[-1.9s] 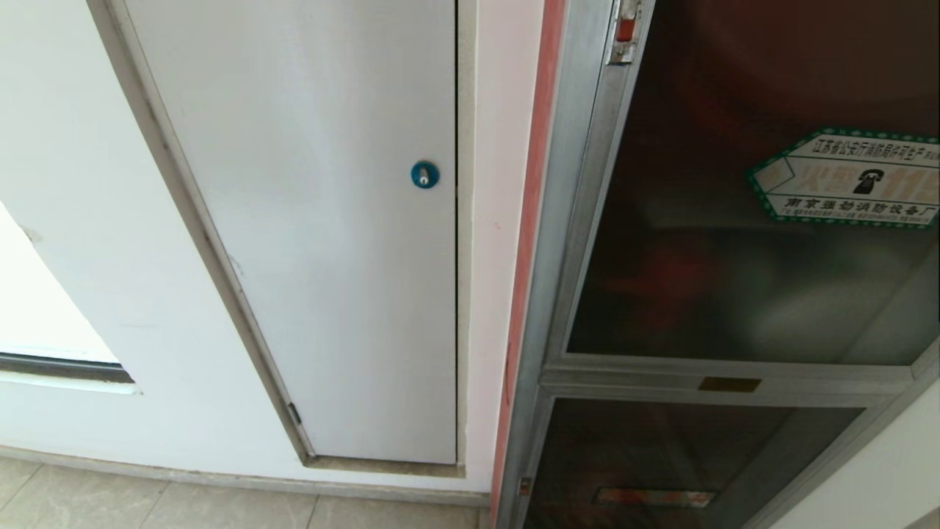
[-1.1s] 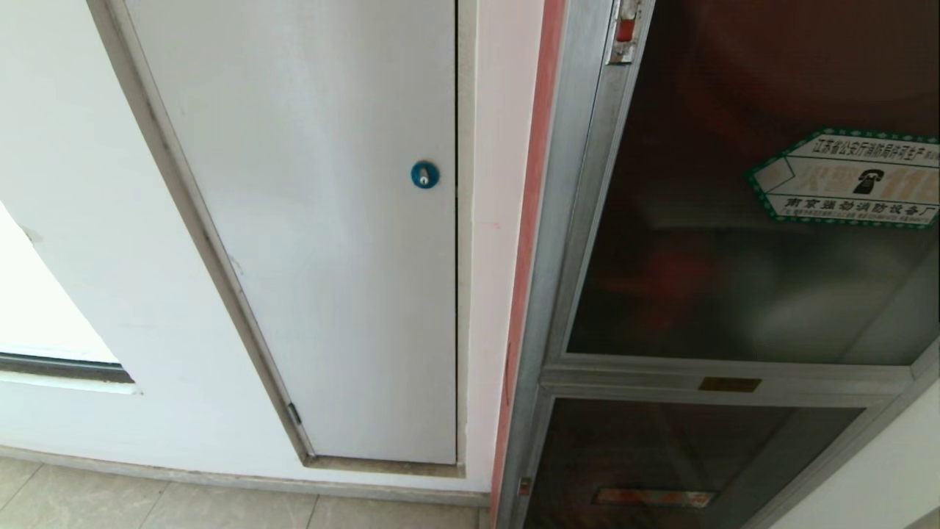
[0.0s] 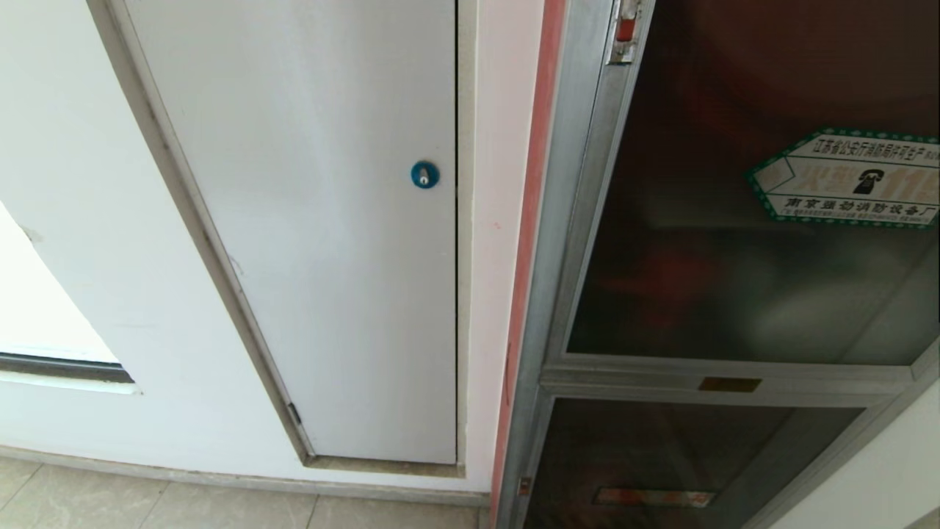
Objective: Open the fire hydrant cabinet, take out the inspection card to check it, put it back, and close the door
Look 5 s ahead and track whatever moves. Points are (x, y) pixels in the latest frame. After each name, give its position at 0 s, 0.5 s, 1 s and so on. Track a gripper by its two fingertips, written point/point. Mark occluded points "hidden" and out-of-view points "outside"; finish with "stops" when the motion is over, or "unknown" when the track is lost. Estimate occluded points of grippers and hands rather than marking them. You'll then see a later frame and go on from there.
robot's right gripper: outside outside (890, 115)/(890, 116) (743, 34)/(743, 36) (678, 10)/(678, 11) (664, 3)/(665, 4) (647, 16)/(649, 17) (640, 10)/(641, 11) (633, 15)/(634, 16) (639, 18)/(640, 19) (640, 38)/(641, 39)

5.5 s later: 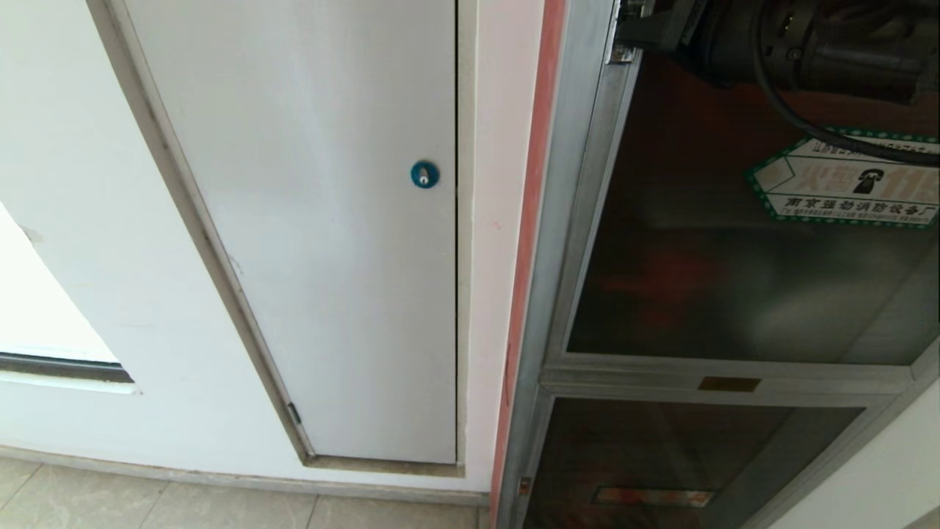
robot's right gripper: (640, 40)/(642, 41) (643, 35)/(644, 36) (659, 49)/(661, 50) (683, 51)/(685, 51) (685, 26)/(687, 26) (663, 53)/(665, 53) (667, 52)/(669, 52) (672, 72)/(675, 71) (674, 45)/(677, 45) (664, 21)/(681, 19) outside

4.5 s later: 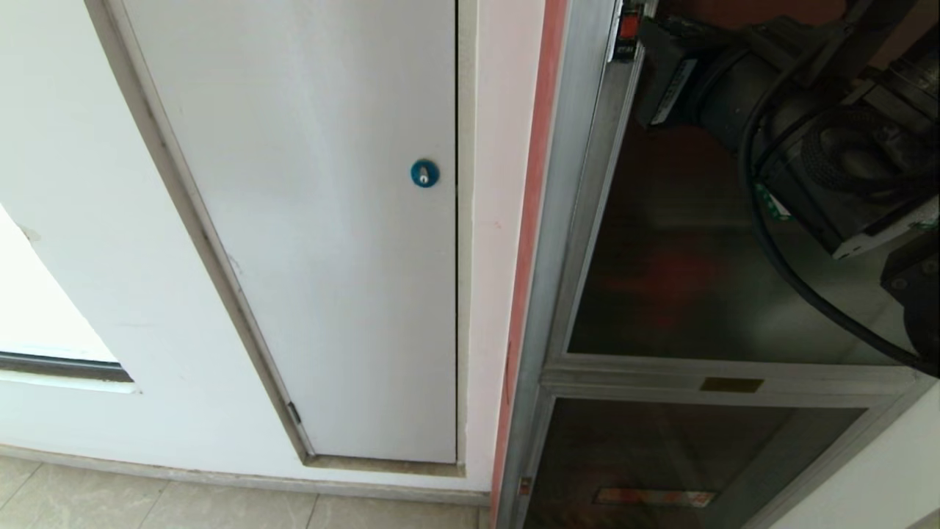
robot's right gripper: (660, 20)/(683, 17) outside outside outside outside outside outside outside outside outside outside

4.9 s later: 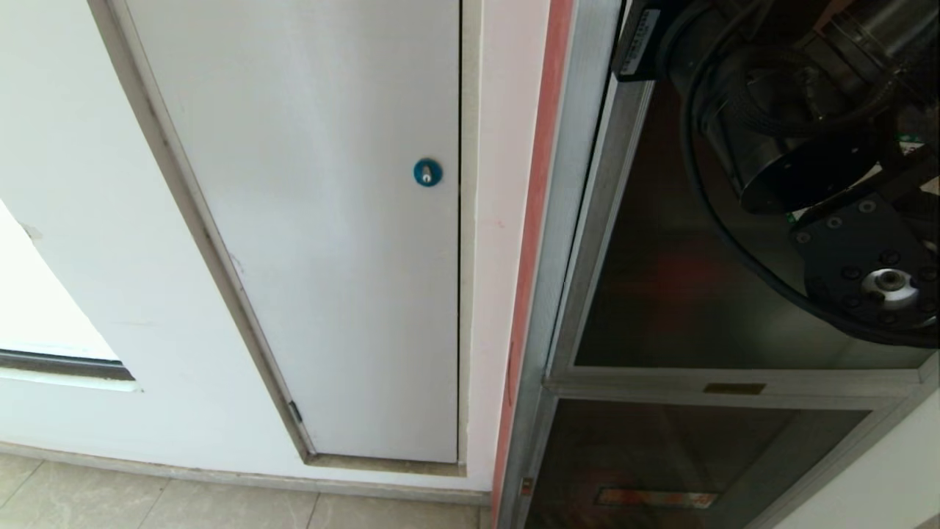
robot's right gripper: outside outside outside outside outside outside (710, 17)/(818, 6) (839, 15)/(842, 15) outside outside outside

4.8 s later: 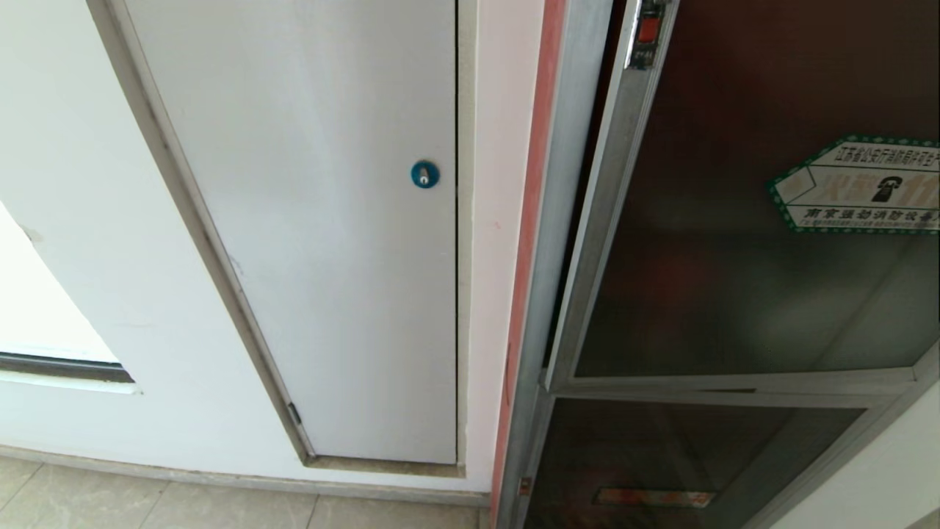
robot's left gripper: outside outside outside outside outside outside outside outside outside outside (65, 422)/(68, 423)

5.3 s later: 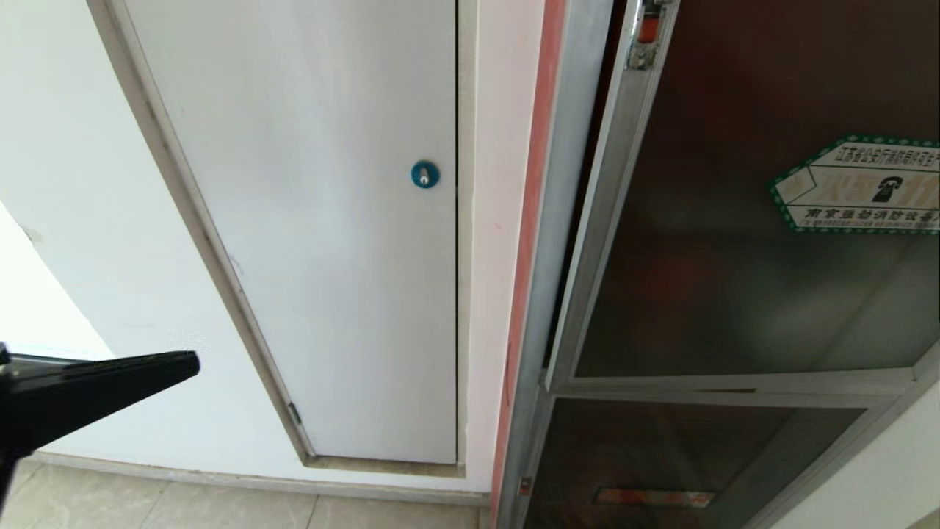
metal-framed glass cabinet door: (764, 201) (764, 201) (764, 201) (764, 201) (764, 201) (764, 201) (764, 201) (766, 204) (771, 209) (775, 214) (796, 231)
robot's left gripper: (184, 334)/(186, 335) (370, 246)/(372, 247) (462, 217)/(464, 217) (529, 240)/(531, 240) (553, 253)/(555, 253) (558, 247)/(560, 247) (558, 241)/(560, 241) (561, 246)/(563, 246) (580, 255)/(582, 256) (593, 282)/(595, 283) (623, 310)/(625, 310)

